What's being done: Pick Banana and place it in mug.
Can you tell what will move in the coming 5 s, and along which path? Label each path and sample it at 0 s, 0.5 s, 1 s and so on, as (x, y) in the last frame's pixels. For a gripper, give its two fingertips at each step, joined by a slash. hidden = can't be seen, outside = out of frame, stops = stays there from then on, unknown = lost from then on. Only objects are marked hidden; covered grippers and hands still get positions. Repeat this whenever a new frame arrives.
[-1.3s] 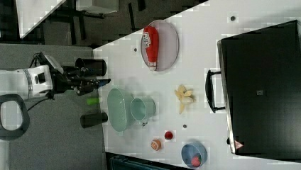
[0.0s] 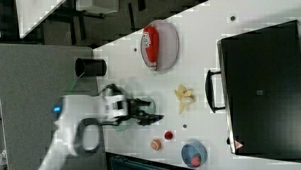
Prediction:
peeled toy banana: (185, 98) (185, 98) (185, 98) (179, 98) (170, 97) (155, 99) (126, 105) (117, 115) (119, 115) (127, 108) (132, 107)
black robot gripper: (151, 103)/(164, 116) (167, 102)/(178, 112) (183, 100)/(192, 108) (181, 99)/(189, 106) (173, 98)/(180, 104) (159, 100)/(165, 105) (132, 107)/(139, 112) (120, 116)/(127, 122) (122, 116)/(128, 121) (130, 111)/(135, 115) (117, 110)/(124, 117)

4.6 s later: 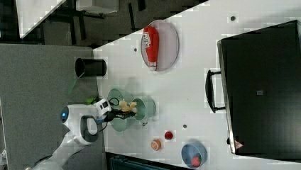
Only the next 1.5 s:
peeled toy banana: (128, 108) (133, 107) (138, 107) (140, 107)
black robot gripper: (131, 110)/(135, 114) (115, 109)/(123, 117) (100, 109)/(110, 120) (91, 108)/(103, 121)

